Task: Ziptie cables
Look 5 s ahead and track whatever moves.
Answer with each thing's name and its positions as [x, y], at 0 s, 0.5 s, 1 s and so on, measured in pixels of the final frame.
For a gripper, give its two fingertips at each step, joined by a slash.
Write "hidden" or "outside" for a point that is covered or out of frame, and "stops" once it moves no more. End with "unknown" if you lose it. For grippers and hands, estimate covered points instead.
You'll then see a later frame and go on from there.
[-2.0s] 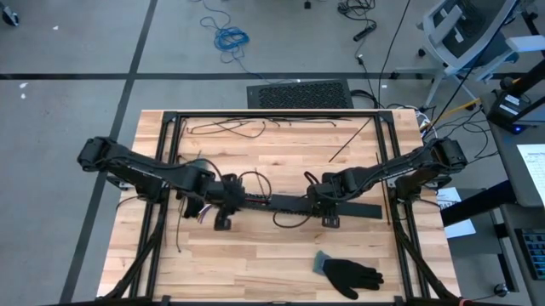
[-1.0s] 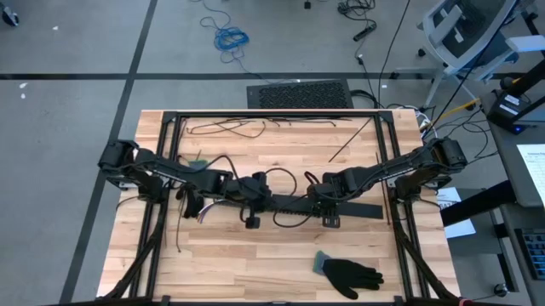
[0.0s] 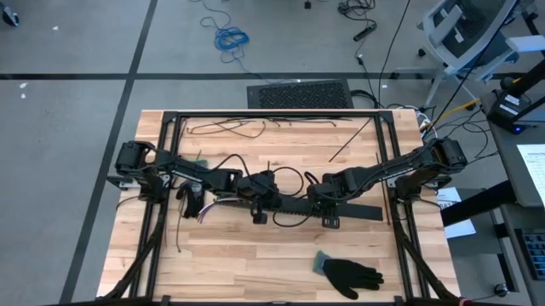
robot's left gripper: [281, 201]/[281, 204] [279, 201]/[279, 204] [280, 199]/[279, 202] [282, 197]/[282, 199] [282, 197]/[282, 199] [282, 196]/[281, 199] [282, 191]/[282, 194] [281, 189]/[281, 192] [281, 189]/[281, 192] [261, 178]/[261, 181] [256, 170]/[257, 173]
robot's right gripper: [323, 214]/[323, 201] [322, 214]/[323, 202] [318, 215]/[319, 203] [318, 217]/[319, 204] [320, 217]/[321, 202] [324, 214]/[327, 199] [320, 203]/[323, 189] [329, 224]/[333, 210] [327, 218]/[330, 203] [333, 211]/[337, 197] [330, 213]/[333, 204]

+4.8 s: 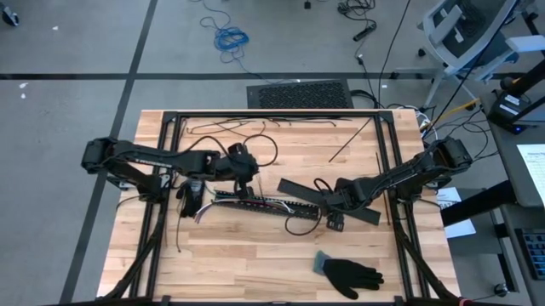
long black duct cover: [329, 201] [323, 203] [318, 177] [317, 154] [312, 148] [305, 146] [301, 146] [299, 155] [298, 161] [300, 160] [307, 139]
robot's left gripper: [258, 169]/[258, 172] [255, 167]/[256, 170] [244, 135]/[245, 138] [244, 126]/[245, 129] [242, 135]/[243, 146] [243, 126]/[242, 139] [249, 128]/[250, 141] [255, 137]/[254, 151] [259, 157]/[259, 158] [260, 162]/[260, 162] [264, 138]/[264, 138]
robot's right gripper: [330, 215]/[333, 202] [331, 211]/[331, 210] [326, 189]/[326, 189] [319, 159]/[319, 159] [322, 163]/[322, 163] [319, 153]/[319, 153] [313, 151]/[313, 151] [313, 162]/[313, 162] [313, 168]/[313, 168] [306, 158]/[305, 154] [301, 135]/[304, 117]

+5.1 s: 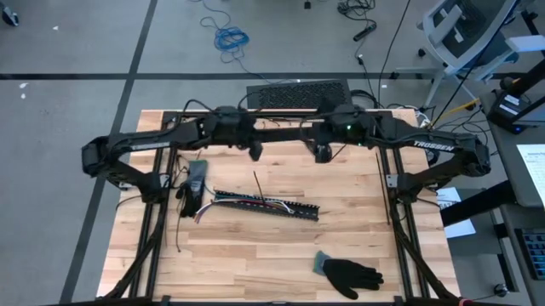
long black duct cover: [308, 133] [314, 130] [317, 128] [317, 128] [317, 129] [317, 129] [317, 129] [317, 129] [317, 129] [317, 130] [326, 134]
robot's left gripper: [270, 136]/[270, 136] [279, 128]/[279, 128] [280, 130]/[280, 130] [282, 130]/[282, 130] stops
robot's right gripper: [300, 138]/[302, 119] [292, 141]/[295, 121] [286, 140]/[290, 118] [286, 142]/[288, 120] [284, 144]/[285, 122] [286, 140]/[286, 121] [285, 136]/[286, 121] [285, 135]/[286, 122] stops

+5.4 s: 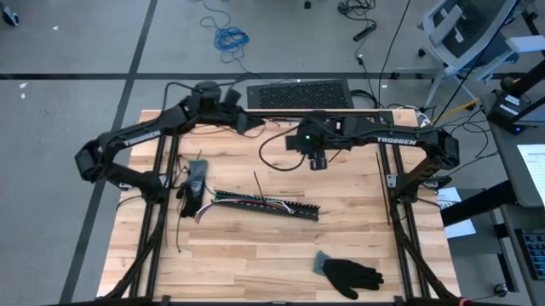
long black duct cover: [341, 141] [332, 178] [323, 202] [334, 201] [341, 203] [343, 202] [344, 203] [342, 211] [342, 217] stops
multicolored wire bundle: [242, 205] [242, 205] [242, 205] [242, 205] [242, 205] [240, 208] [239, 215] stops
black zip tie: [260, 189] [260, 189] [260, 189] [260, 189] [260, 189] [259, 192] [260, 199] stops
robot's left gripper: [262, 119]/[266, 123] [226, 102]/[234, 110] [211, 107]/[218, 118] [219, 141]/[223, 152] [231, 168]/[233, 179] [229, 184]/[230, 195] [231, 192]/[233, 202] [233, 187]/[235, 198] [234, 174]/[237, 185] stops
robot's right gripper: [304, 146]/[304, 134] [301, 186]/[300, 174] [279, 203]/[281, 191] [293, 203]/[295, 190] [301, 210]/[301, 197] [302, 205]/[303, 191] [307, 204]/[308, 190] [304, 218]/[305, 205] [302, 222]/[303, 210] [298, 220]/[299, 207] [297, 220]/[298, 208]

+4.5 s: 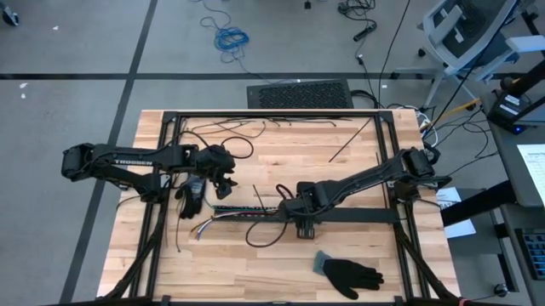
long black duct cover: [341, 215] [339, 215] [336, 212] [332, 210] [329, 210] [329, 209] stops
robot's left gripper: [234, 173]/[237, 184] [234, 173]/[237, 184] [234, 173]/[237, 184] [234, 176]/[237, 187] [236, 183]/[238, 194] [256, 182]/[256, 195] [257, 195]/[257, 208] [255, 198]/[255, 210] [250, 206]/[250, 217] [251, 210]/[251, 210] [249, 211]/[249, 211]
robot's right gripper: [299, 220]/[299, 208] [297, 219]/[298, 207] [297, 217]/[298, 205] [294, 216]/[295, 204] [294, 218]/[294, 205] [294, 217]/[294, 205] [298, 214]/[298, 202] [289, 215]/[289, 202] stops

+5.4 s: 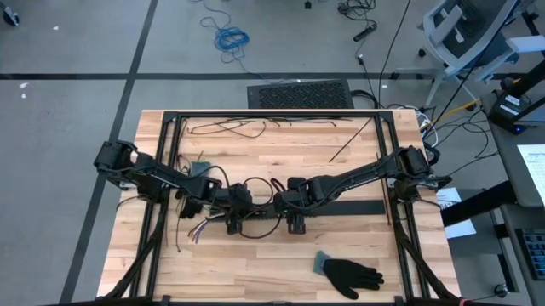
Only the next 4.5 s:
long black duct cover: [330, 208] [328, 212] [327, 212] [311, 220] [312, 219] [311, 211] [311, 211] [312, 216] [313, 217] [317, 211]
robot's right gripper: [287, 215]/[287, 203] [283, 218]/[283, 205] [282, 219]/[282, 206] [288, 209]/[289, 198] [304, 196]/[306, 184] [328, 207]/[333, 196] [325, 215]/[328, 204] [323, 220]/[326, 211] [320, 221]/[322, 215] [323, 220]/[323, 220]

